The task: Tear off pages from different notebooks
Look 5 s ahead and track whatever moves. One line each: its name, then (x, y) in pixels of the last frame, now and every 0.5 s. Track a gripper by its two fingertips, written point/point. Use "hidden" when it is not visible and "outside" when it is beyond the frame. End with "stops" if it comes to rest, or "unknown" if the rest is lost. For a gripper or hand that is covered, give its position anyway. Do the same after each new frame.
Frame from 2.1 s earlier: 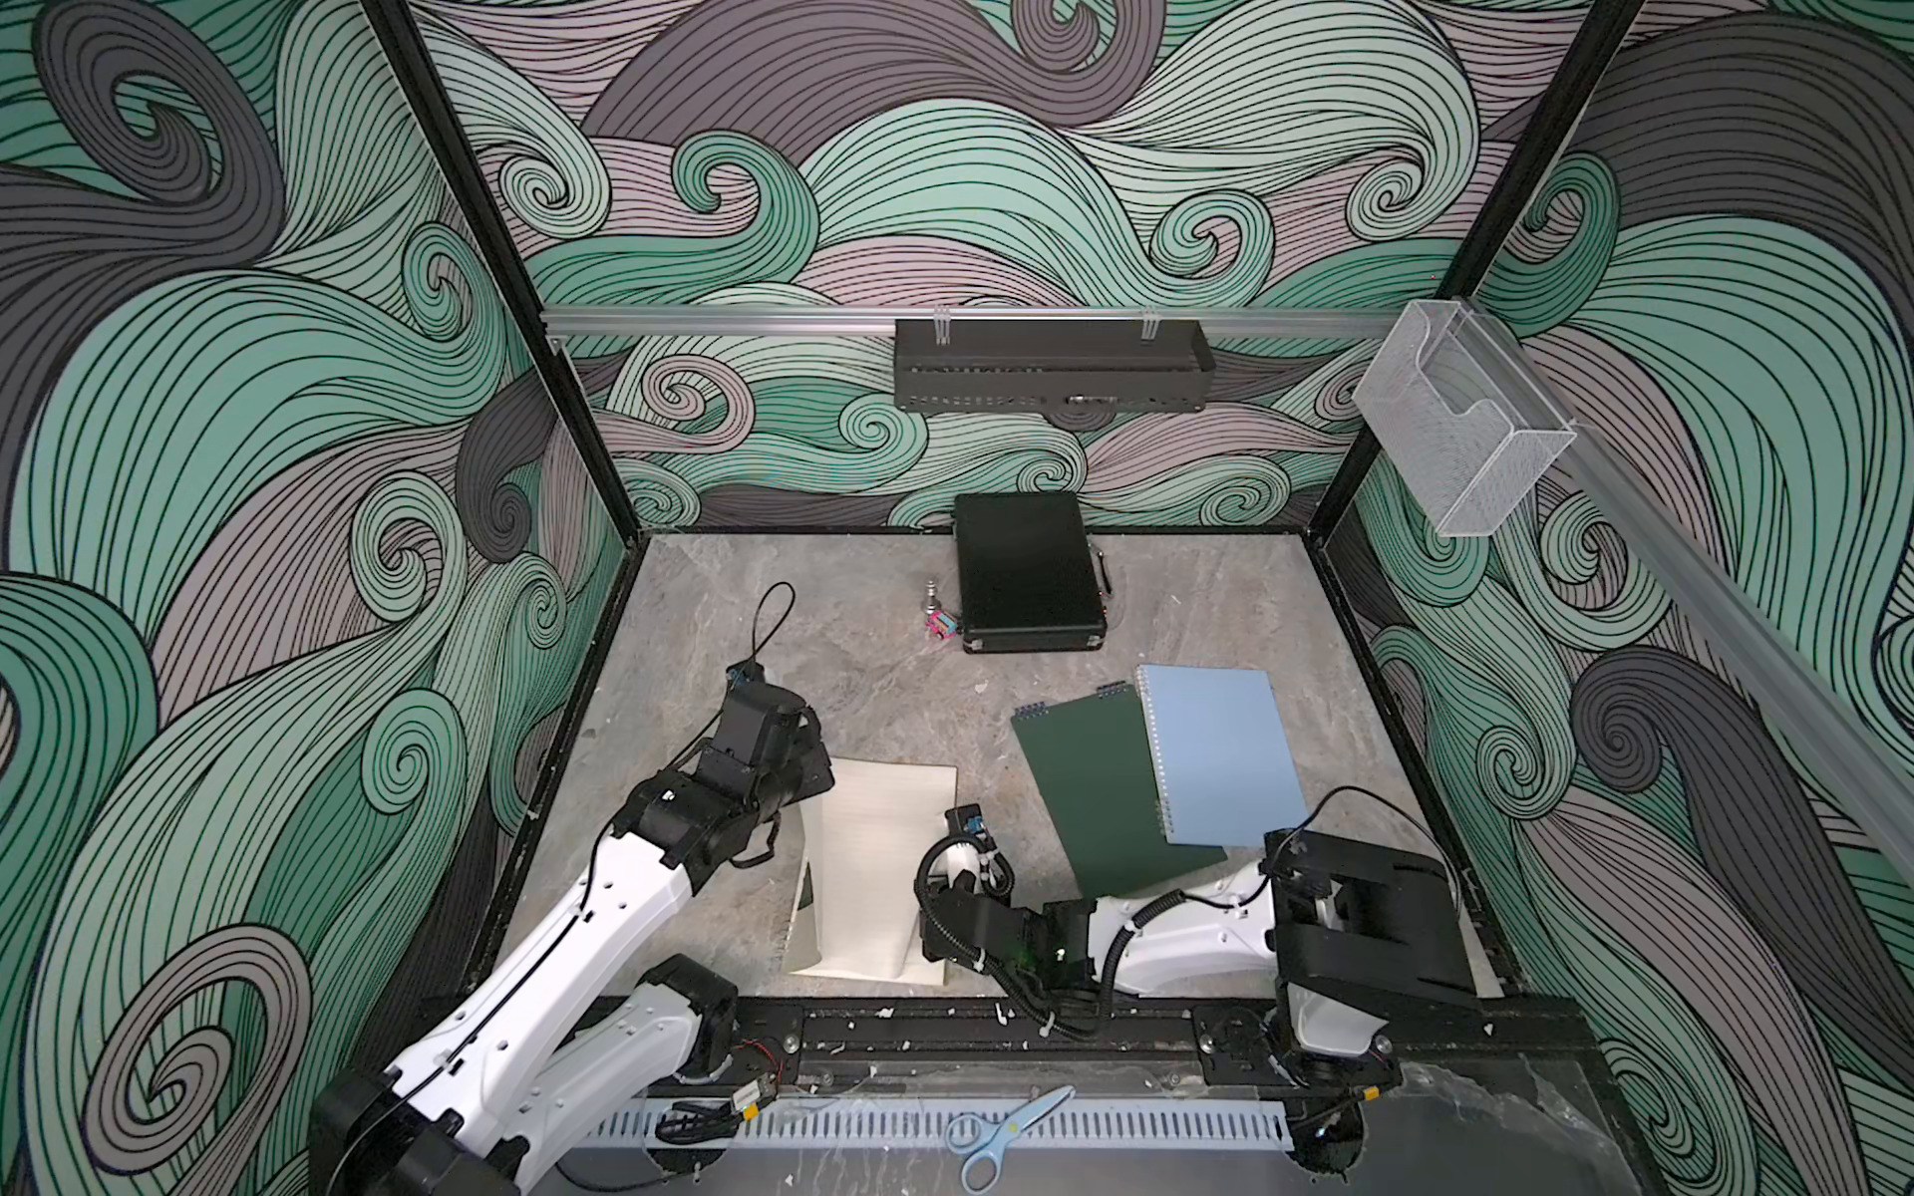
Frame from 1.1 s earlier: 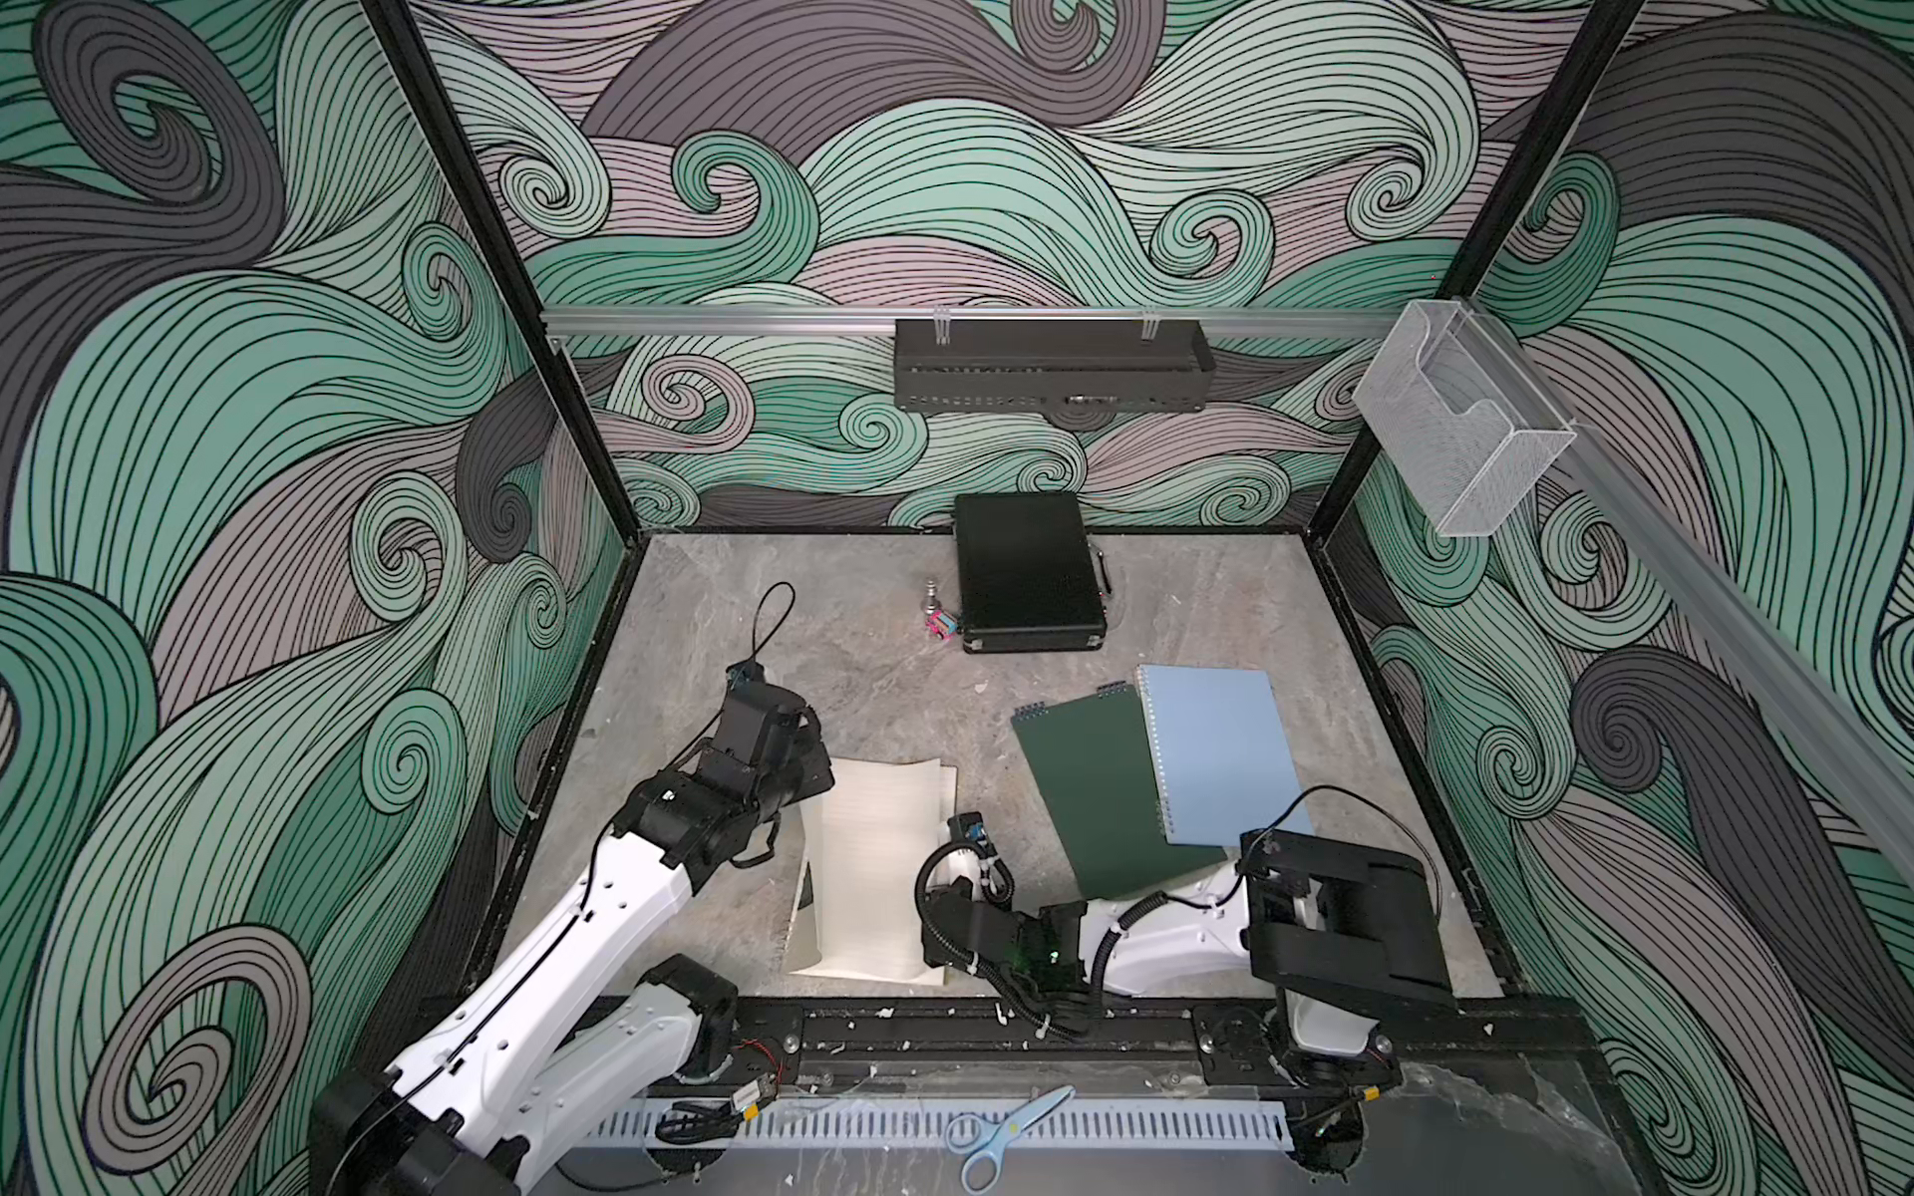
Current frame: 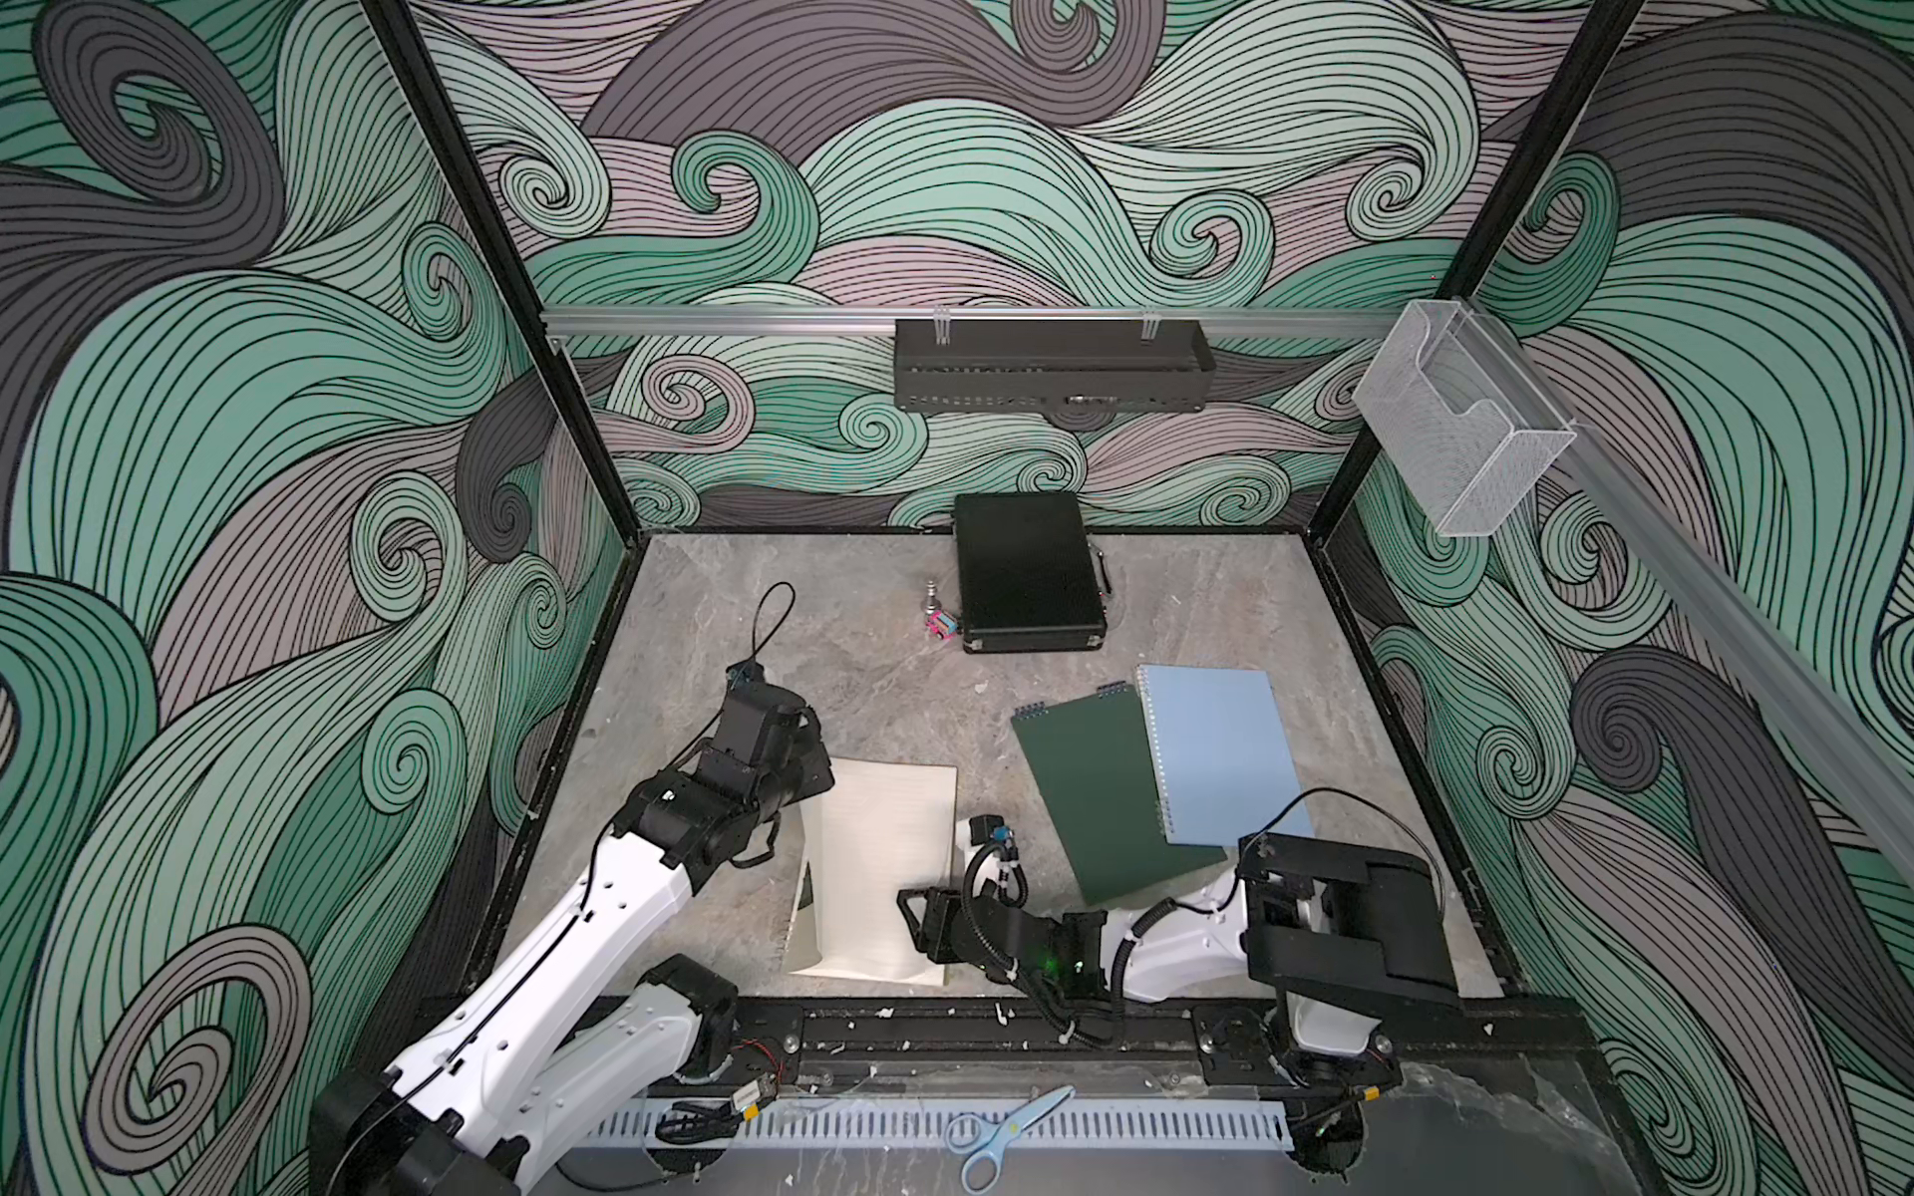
white notebook page: (882, 870) (882, 870) (882, 870) (882, 870) (882, 870) (882, 870) (882, 870) (877, 872) (879, 876) (918, 852) (966, 843)
robot's left gripper: (810, 753)/(812, 752) (809, 752)/(811, 751) (809, 752)/(811, 751) (808, 753)/(810, 752) (806, 753)/(809, 752) (806, 753)/(808, 753) (803, 754)/(805, 753) (789, 759)/(791, 758) (783, 765)/(786, 765) (738, 763)/(740, 762) (726, 769)/(728, 767)
robot's right gripper: (900, 897)/(931, 898) (889, 887)/(925, 891) (885, 882)/(925, 889) (889, 877)/(933, 887) (888, 880)/(929, 888) (886, 889)/(936, 898) (883, 856)/(930, 865) (882, 839)/(910, 845) (910, 841)/(911, 841) (953, 820)/(955, 820) (1002, 817)/(1004, 818)

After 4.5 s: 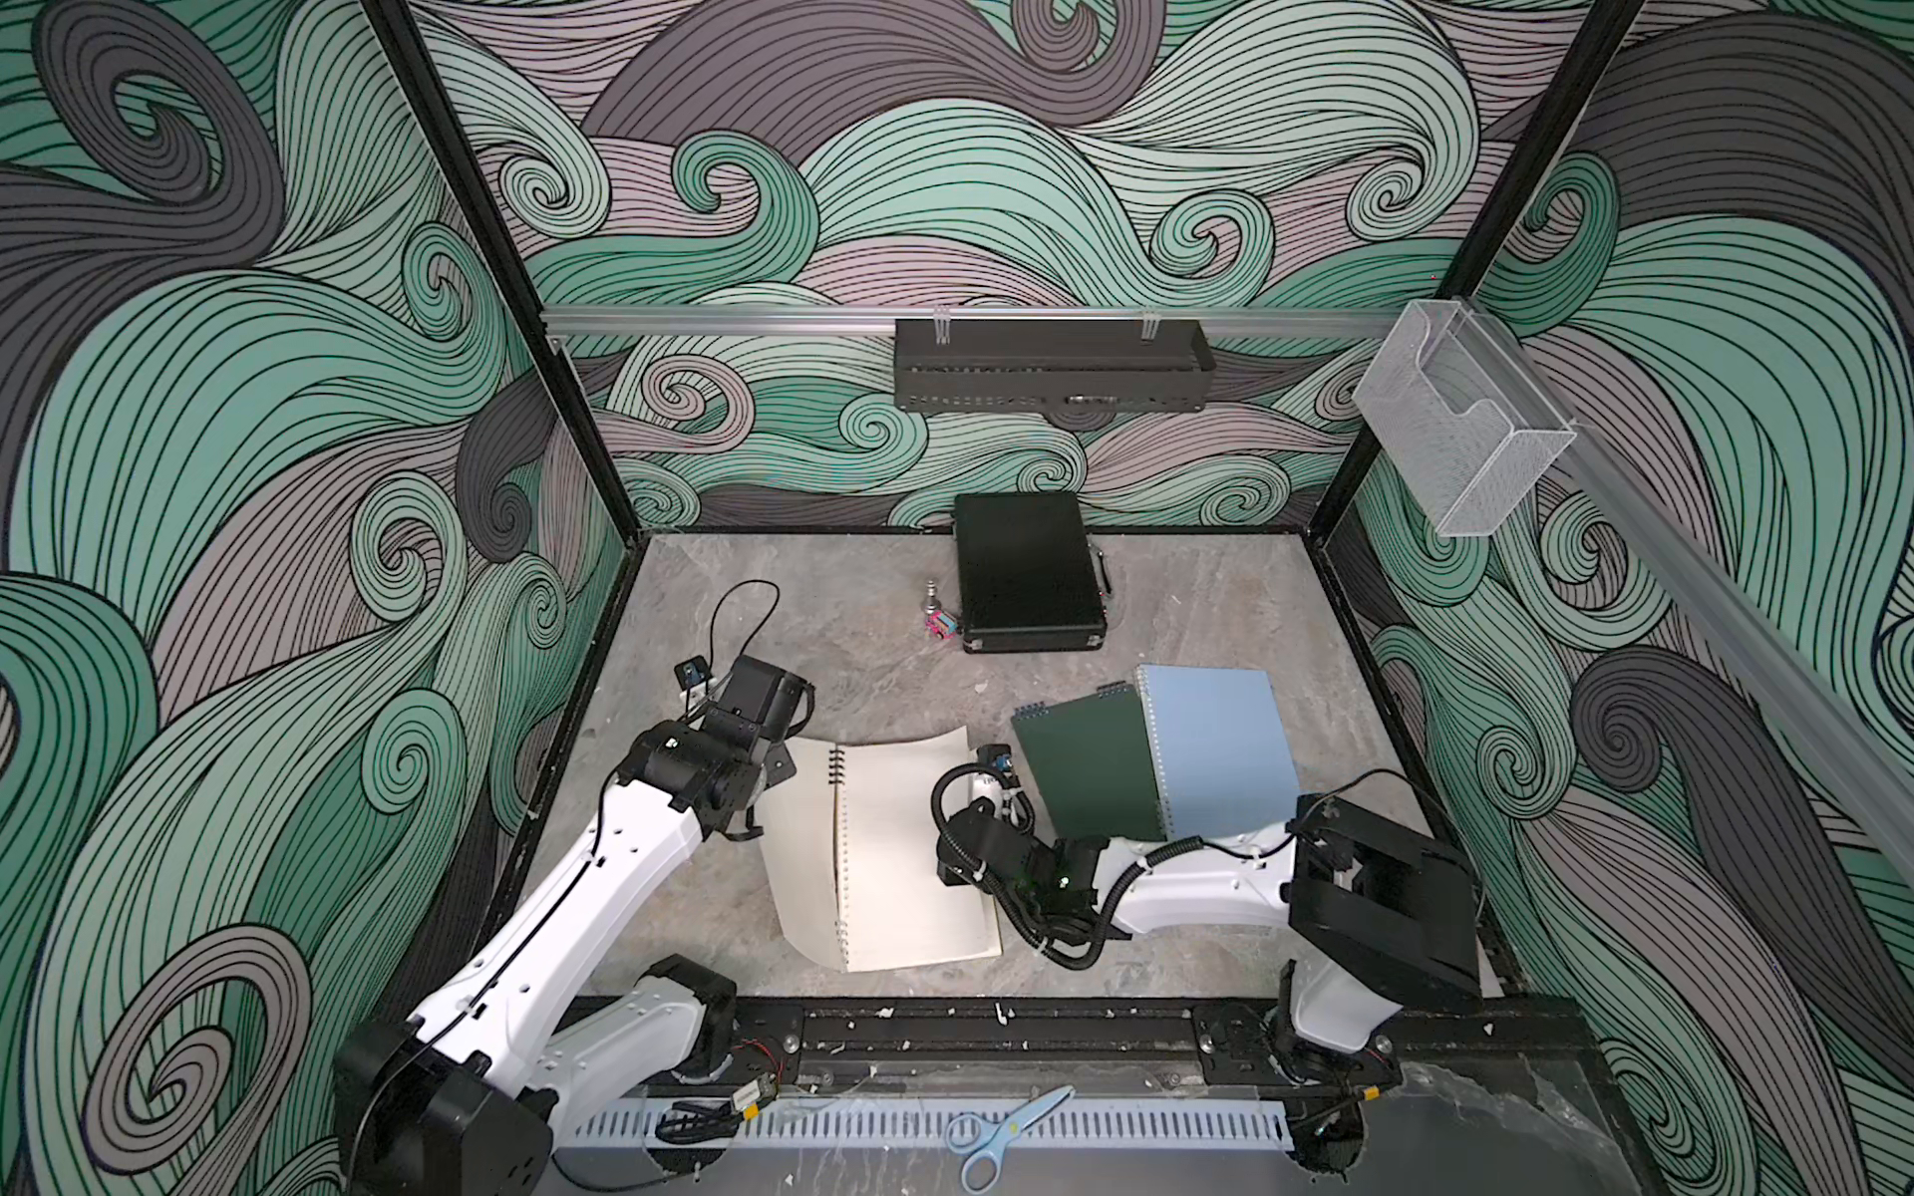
cream spiral notebook: (885, 852) (891, 846) (902, 844) (913, 842) (923, 834) (932, 805) (918, 768) (915, 764) (912, 760) (908, 754) (904, 744)
white notebook page: (918, 852) (966, 843) (979, 832) (992, 822) (1002, 809) (1005, 789) (984, 774) (979, 770) (973, 766) stops
robot's left gripper: (738, 763)/(740, 762) (726, 769)/(728, 767) (710, 757)/(712, 756) (770, 867)/(815, 824) (781, 857)/(828, 810) (796, 847)/(843, 804) (848, 869)/(891, 834) (855, 857)/(904, 820) (845, 843)/(894, 805) (825, 837)/(871, 796) (815, 825)/(855, 776)
robot's right gripper: (953, 820)/(955, 820) (1002, 817)/(1004, 818) (1070, 835)/(1072, 836) (986, 765)/(988, 765) (961, 739)/(963, 739) (946, 708)/(947, 708) (952, 678)/(954, 678) (954, 682)/(956, 683) (953, 691)/(955, 691) stops

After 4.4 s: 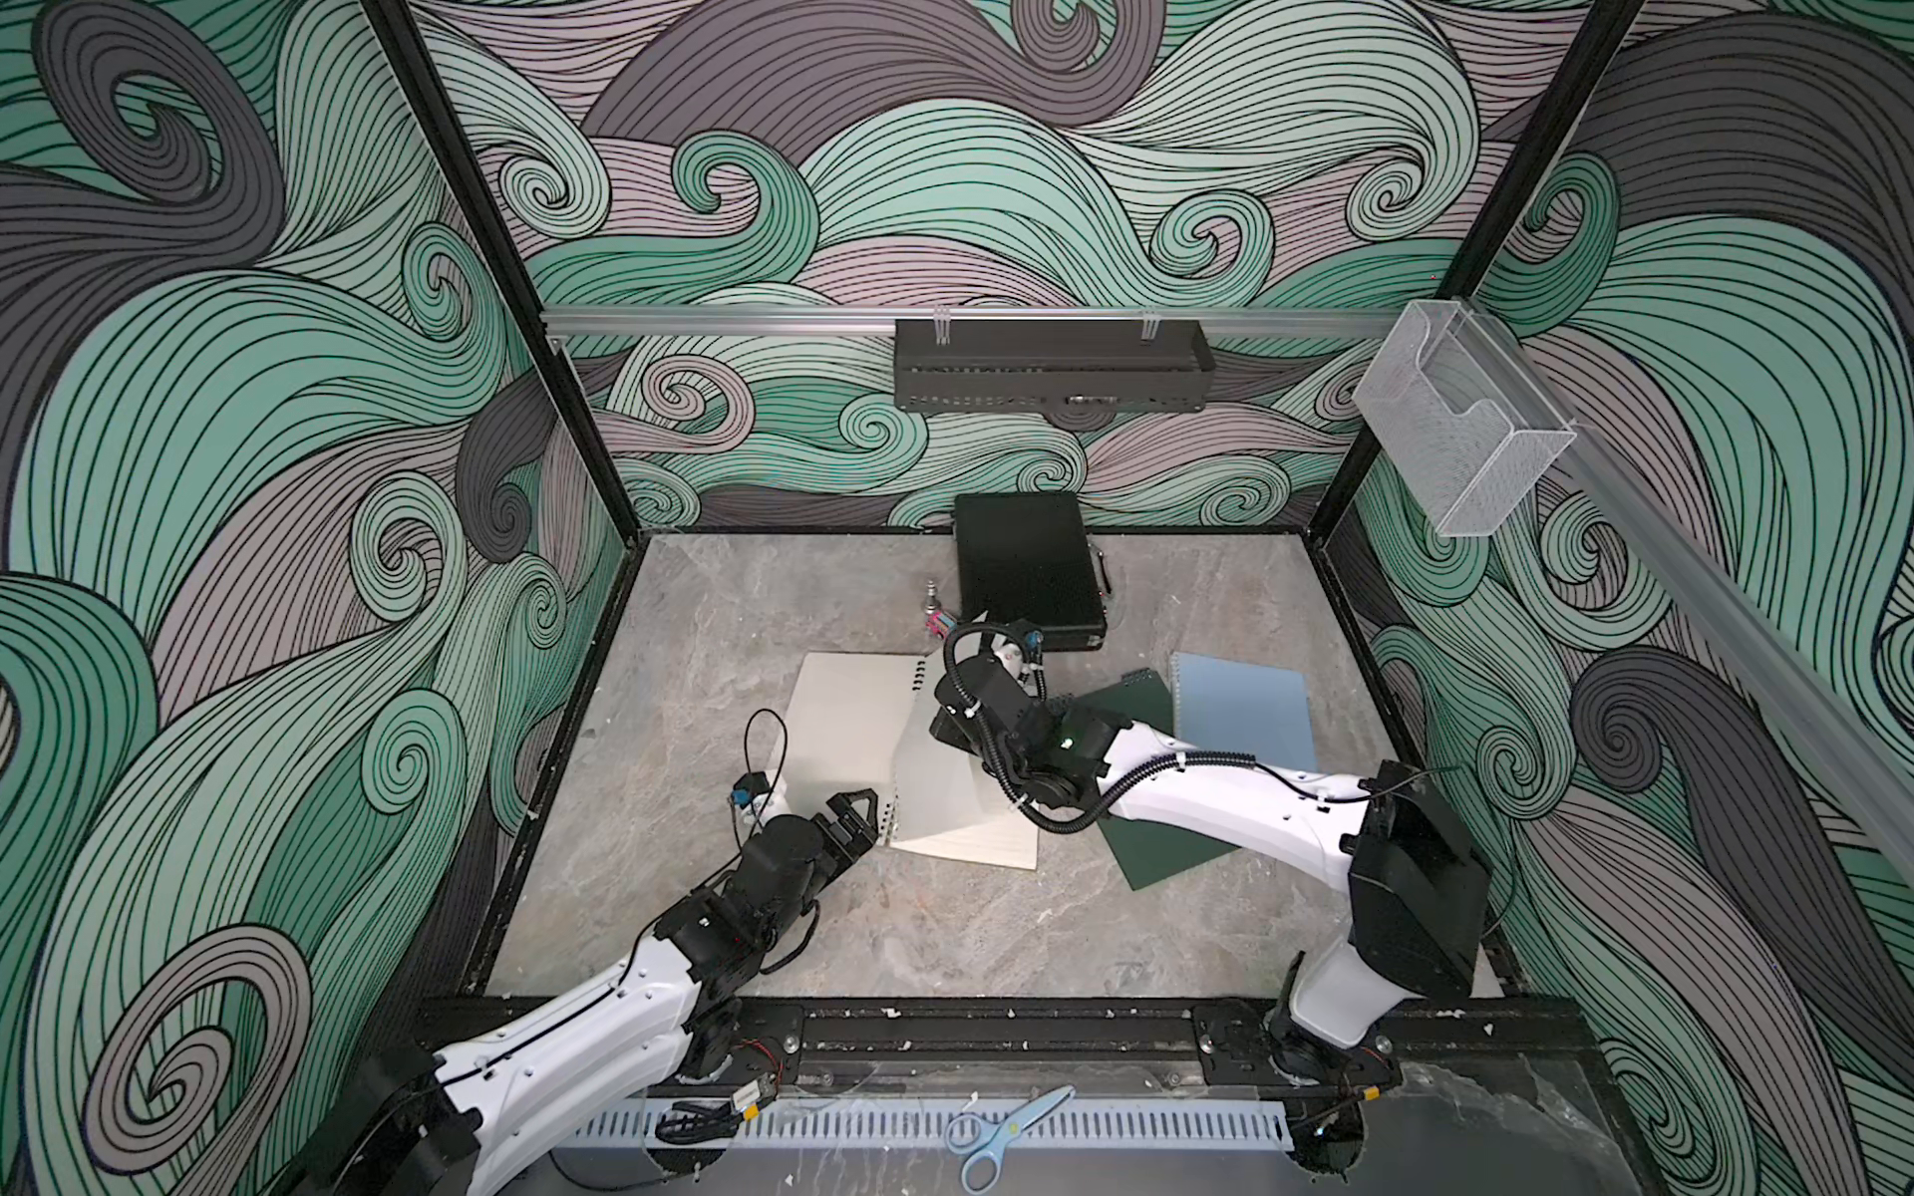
robot's left gripper: (826, 837)/(872, 797) (817, 829)/(859, 781) (811, 799)/(844, 747) (811, 756)/(857, 722) (803, 729)/(863, 703) (812, 740)/(879, 718) (829, 754)/(888, 737) (836, 735)/(883, 725) (845, 731)/(878, 724) stops
robot's right gripper: (956, 700)/(958, 700) (950, 704)/(951, 705) (935, 712)/(936, 713) (928, 723)/(929, 723) (952, 756)/(954, 756) (961, 768)/(963, 769) (959, 772)/(960, 772) stops

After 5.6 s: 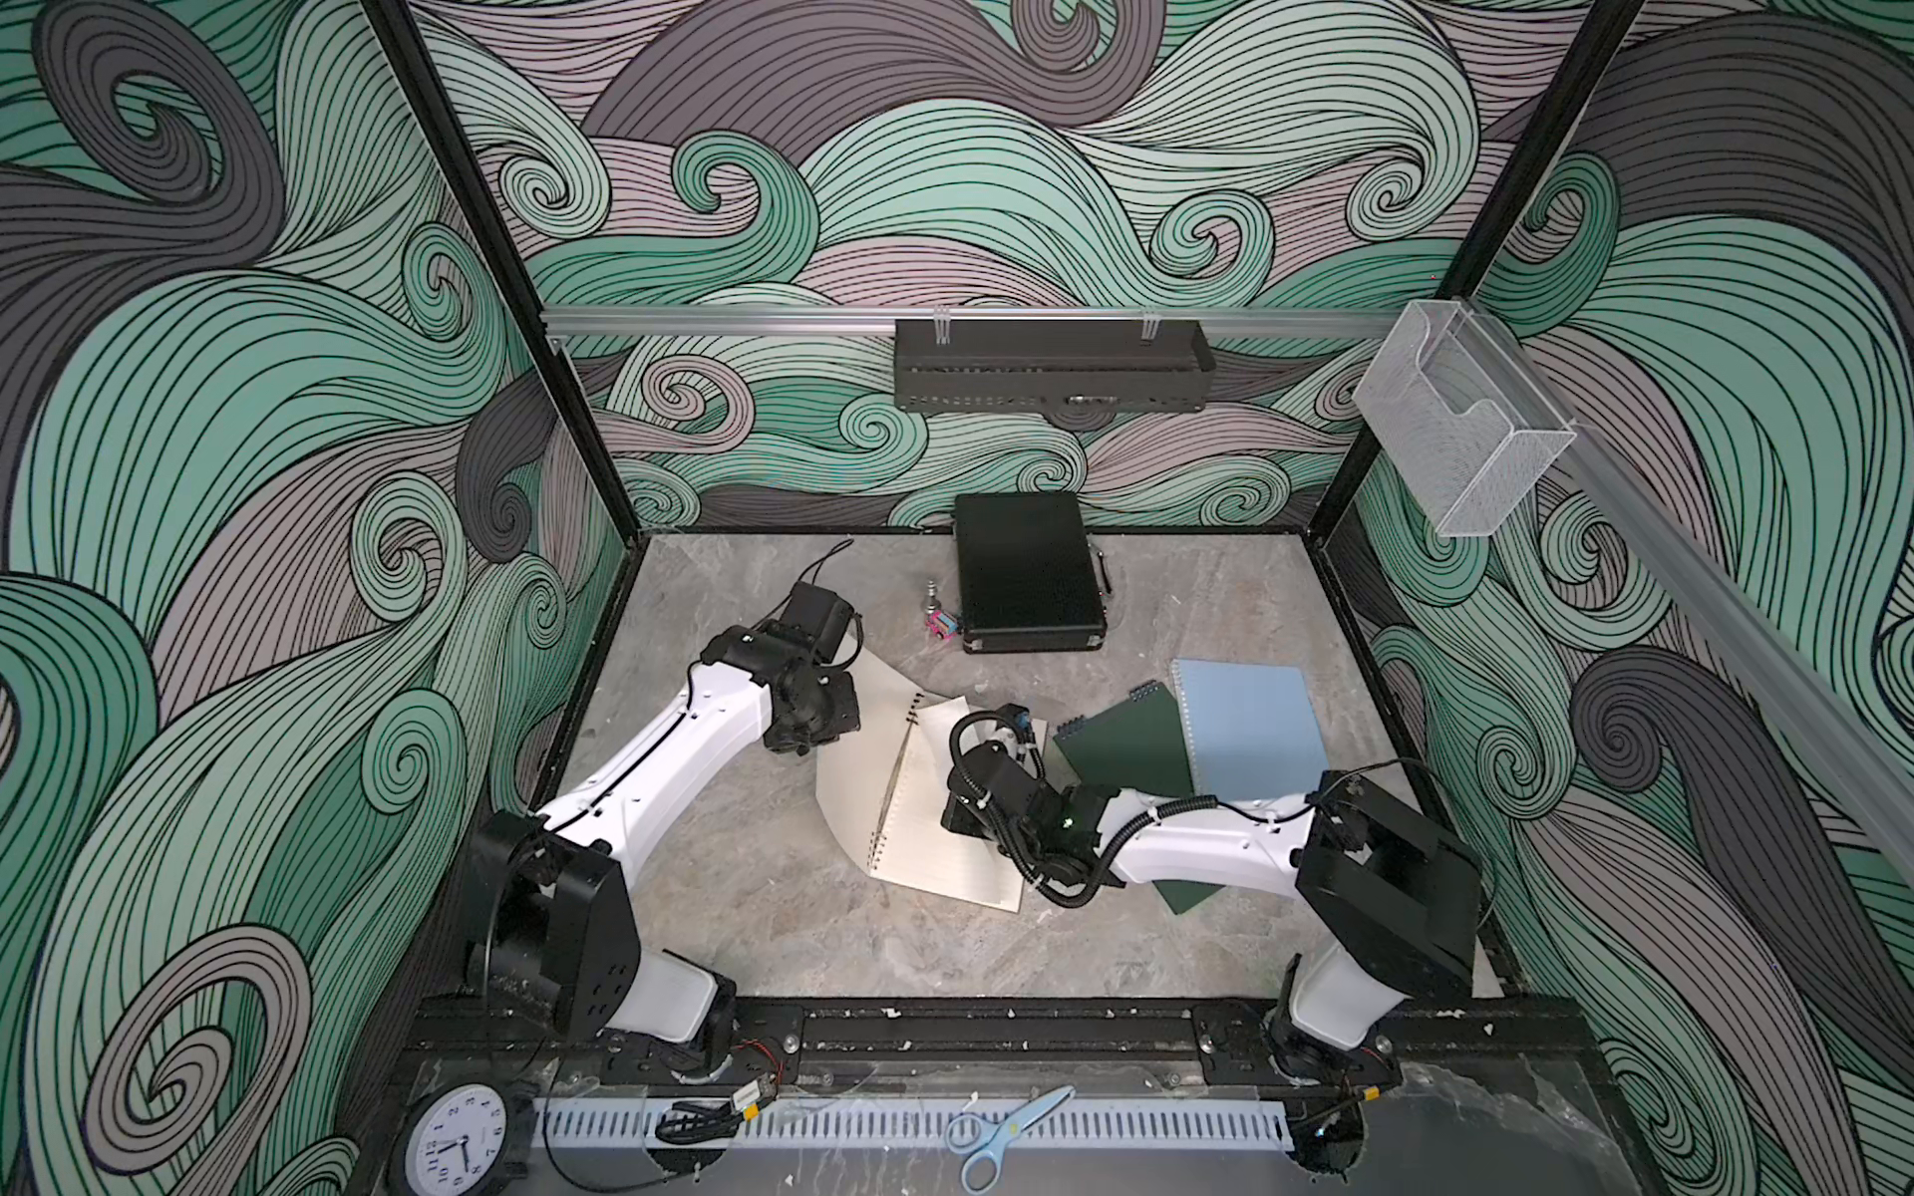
cream spiral notebook: (918, 783) (867, 816) (840, 774) (795, 745) (790, 745) (795, 745) (795, 745) (803, 728) (834, 666) stops
white notebook page: (957, 804) (900, 822) (951, 831) (999, 828) (981, 840) (984, 835) (984, 834) (986, 834) (987, 830) (921, 844) (815, 867)
robot's left gripper: (826, 729)/(829, 729) (758, 766)/(760, 765) (712, 774)/(714, 773) (692, 751)/(695, 750) (744, 695)/(747, 693) (705, 721)/(777, 679) (721, 808)/(787, 763) (750, 797)/(806, 750) (774, 695)/(822, 651) (758, 708)/(810, 663) (679, 788)/(745, 736)
robot's right gripper: (957, 790)/(958, 791) (935, 794)/(937, 794) (1023, 807)/(1025, 807) (1048, 802)/(1050, 802) (1025, 813)/(1027, 813) (1023, 806)/(1025, 806) (1027, 809)/(1029, 809) (1029, 807)/(1031, 808) (1040, 806)/(1041, 806) (994, 808)/(995, 809) (853, 832)/(855, 832)

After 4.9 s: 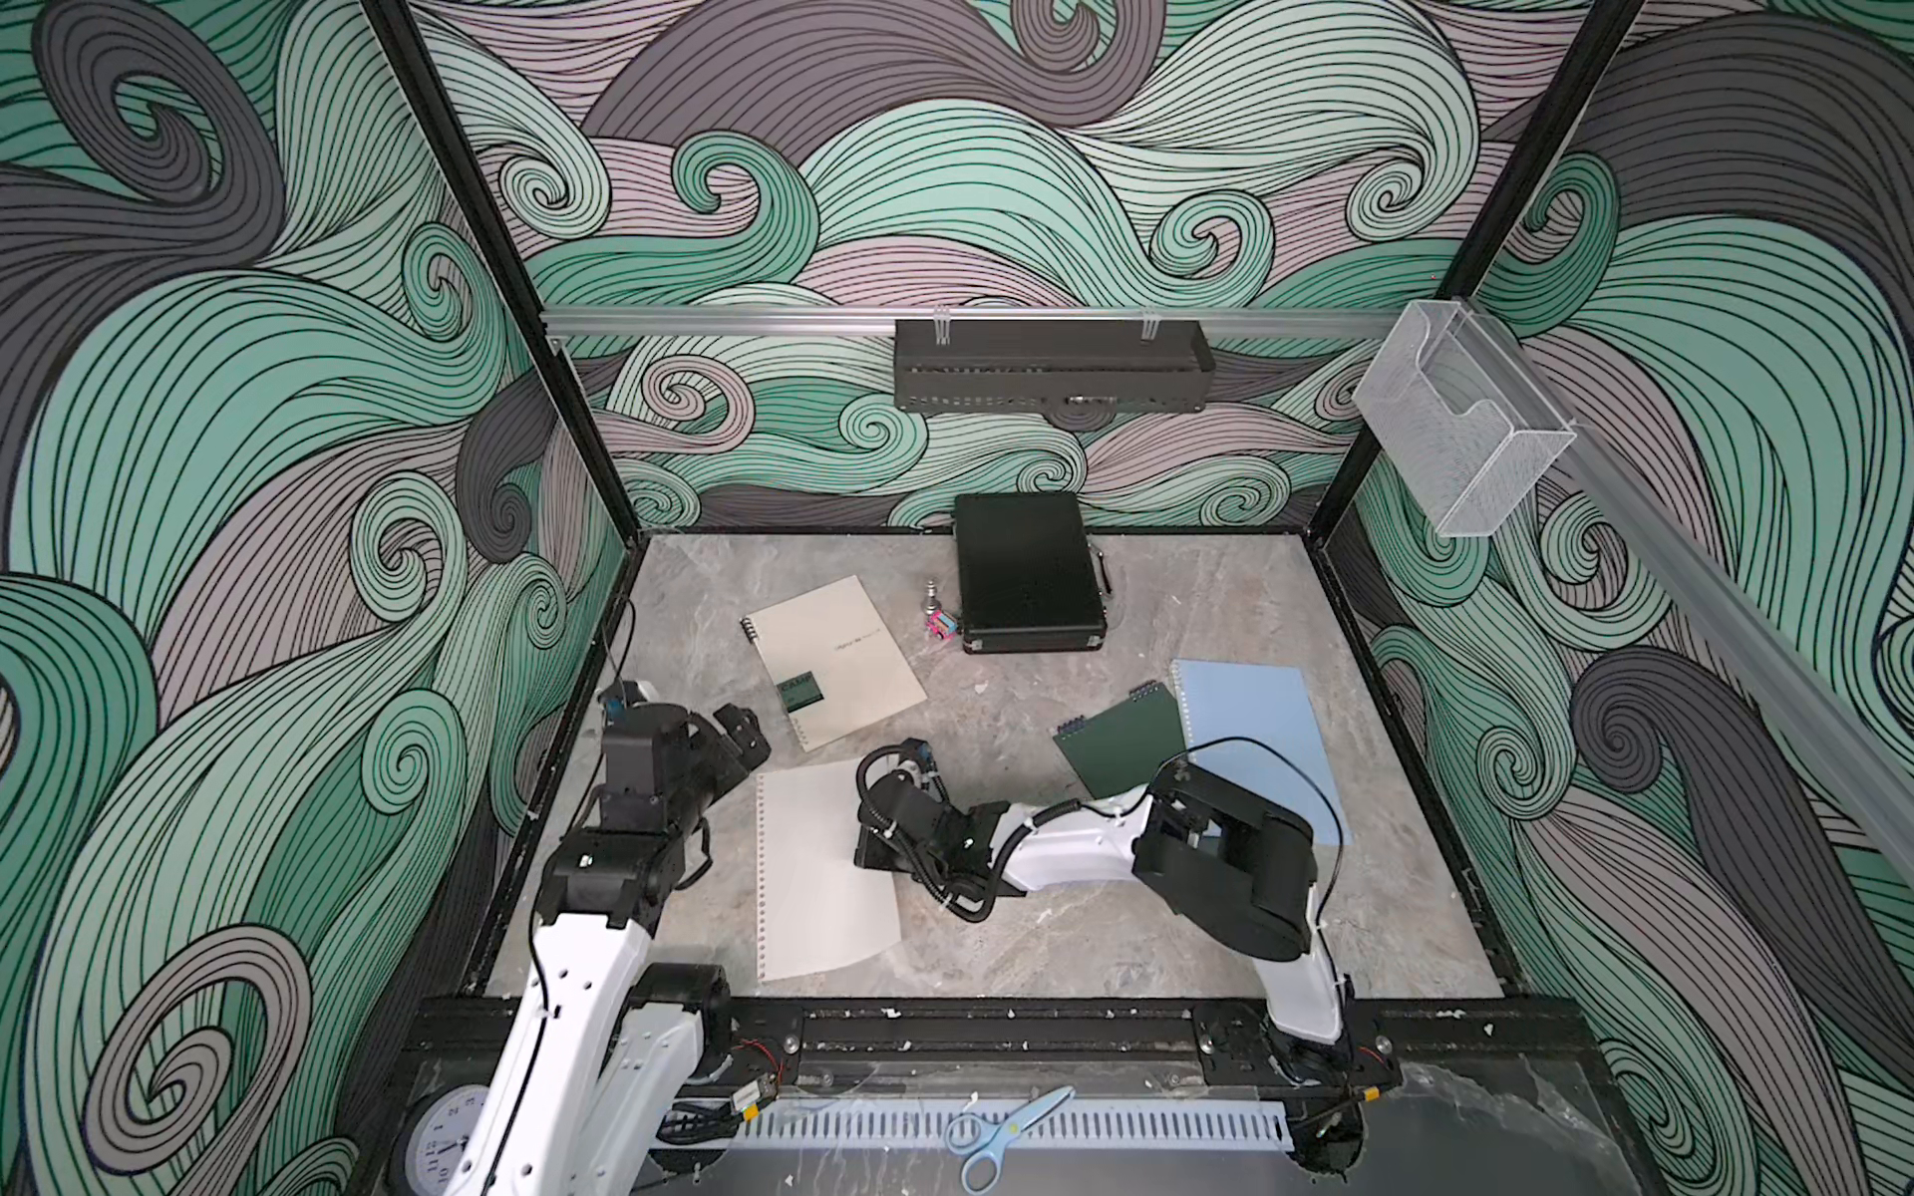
white notebook page: (826, 867) (766, 866) stops
dark green notebook: (1166, 792) (1166, 792) (1166, 792) (1166, 792) (1166, 792) (1162, 792) (1145, 792) (1116, 789) (1082, 783) stops
robot's left gripper: (687, 767)/(751, 717) (671, 840)/(738, 787) (670, 838)/(736, 785) (695, 802)/(758, 752) (857, 797)/(924, 773) (944, 745)/(1011, 724) (886, 737)/(953, 712) (842, 745)/(911, 720) (821, 763)/(891, 738) (808, 775)/(877, 751) (892, 754)/(953, 745)
robot's right gripper: (866, 831)/(868, 831) (807, 829)/(808, 829) (795, 819)/(856, 823) (939, 749)/(1013, 756) (1105, 736)/(1171, 758) (1053, 736)/(1109, 751) (990, 777)/(1048, 786) (990, 729)/(1043, 741) (920, 767)/(970, 770) (911, 818)/(963, 815) (1092, 762)/(1143, 781)

